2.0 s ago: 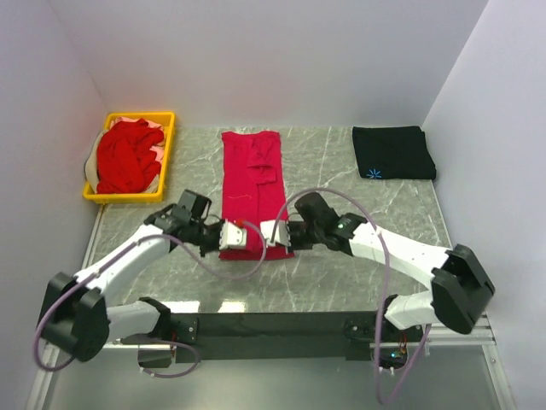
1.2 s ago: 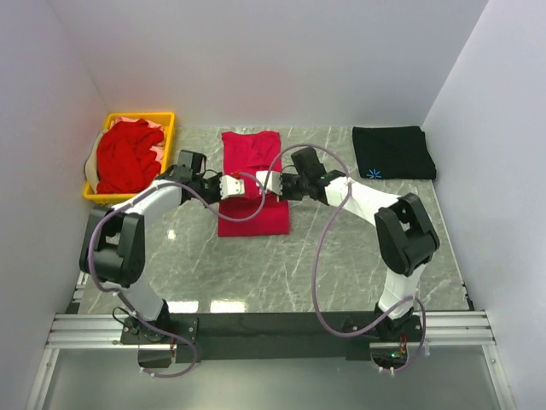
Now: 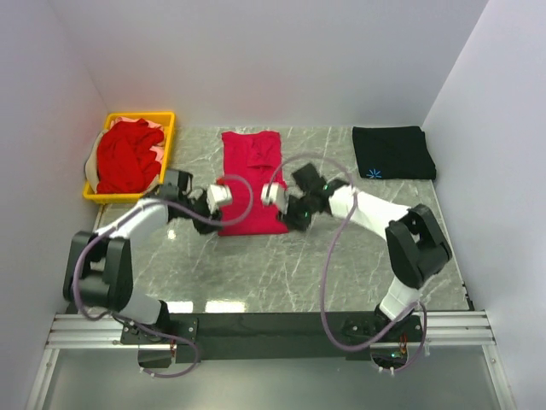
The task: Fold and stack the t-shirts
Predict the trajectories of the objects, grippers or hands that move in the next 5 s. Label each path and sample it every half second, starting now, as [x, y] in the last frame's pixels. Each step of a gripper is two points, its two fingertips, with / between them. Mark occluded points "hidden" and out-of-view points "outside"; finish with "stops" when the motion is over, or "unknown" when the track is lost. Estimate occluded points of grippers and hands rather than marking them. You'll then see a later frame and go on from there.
crimson t-shirt: [253, 184] [253, 184] [252, 185] [251, 193] [255, 220] [254, 216] [252, 206] [252, 202] [251, 202] [248, 198] [248, 195]
robot's left gripper: [219, 215]/[223, 228] [229, 225]/[230, 239] [230, 227]/[230, 234] [231, 239]/[231, 239] [227, 266]/[227, 266] [222, 221]/[222, 221] [228, 175]/[228, 175] [218, 166]/[224, 172] [231, 173]/[235, 174] [228, 178]/[231, 176] [237, 166]/[243, 173]
robot's right gripper: [288, 229]/[290, 219] [281, 231]/[281, 223] [281, 235]/[281, 231] [285, 237]/[285, 237] [296, 258]/[296, 258] [290, 210]/[290, 210] [281, 175]/[281, 175] [284, 167]/[289, 158] [268, 177]/[273, 173] [264, 191]/[268, 191] [275, 187]/[278, 187]

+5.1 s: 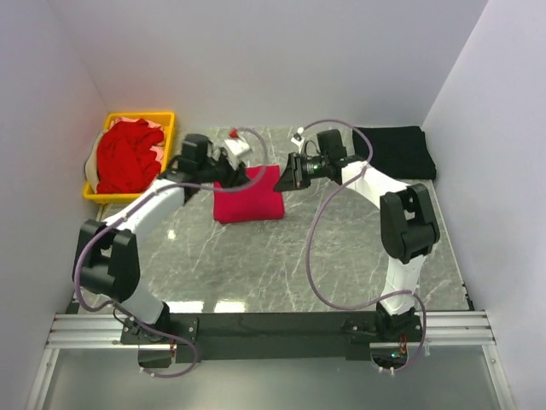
robot's left gripper: [245, 173]/[250, 181] [247, 207]/[249, 207] [237, 220]/[239, 219] [235, 177]/[237, 177] [224, 175]/[227, 172] [229, 173]/[239, 186] [270, 216]/[272, 231] [276, 218]/[276, 221] [277, 211]/[277, 211] [283, 203]/[283, 203] [287, 200]/[287, 200]
robot's right gripper: [273, 190]/[275, 190] [255, 199]/[256, 201] [266, 213]/[268, 215] [259, 161]/[261, 162] [267, 169]/[270, 171] [287, 149]/[297, 151] [296, 187]/[310, 197] [293, 192]/[304, 205] [284, 191]/[291, 207] [274, 183]/[280, 198] [271, 185]/[273, 191]

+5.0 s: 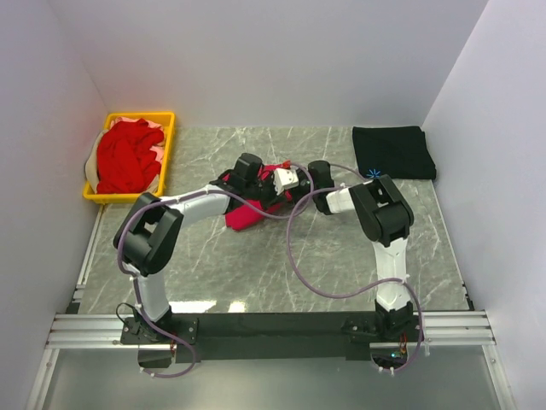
crimson t-shirt: [254, 195] [271, 188] [320, 170] [341, 155] [355, 139] [370, 138] [380, 147] [387, 152] [391, 152] stops
robot's left gripper: [287, 200]/[287, 200] [256, 179]/[268, 198] [233, 180]/[249, 197] [229, 187]/[245, 203] [229, 188]/[245, 204] [229, 188]/[246, 204] [230, 190]/[247, 205] [232, 194]/[248, 208] [232, 193]/[248, 207] [227, 186]/[244, 200] [222, 184]/[240, 197]
robot's right gripper: [271, 185]/[273, 191] [282, 175]/[282, 175] [335, 157]/[335, 157] [354, 128]/[354, 128] [360, 121]/[360, 121] [376, 119]/[376, 119] [393, 130]/[393, 130] [402, 145]/[402, 145] [407, 144]/[419, 143] [423, 128]/[444, 125] [423, 134]/[423, 134]

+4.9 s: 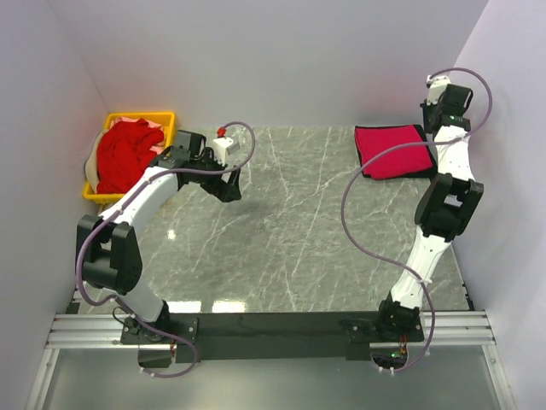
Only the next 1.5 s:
robot's left gripper: [223, 183]/[241, 197] [217, 185]/[235, 196] [206, 173]/[226, 183] [188, 165]/[212, 173]
robot's right gripper: [429, 124]/[429, 124] [417, 167]/[417, 167] [416, 157]/[431, 156] [367, 161]/[385, 154]

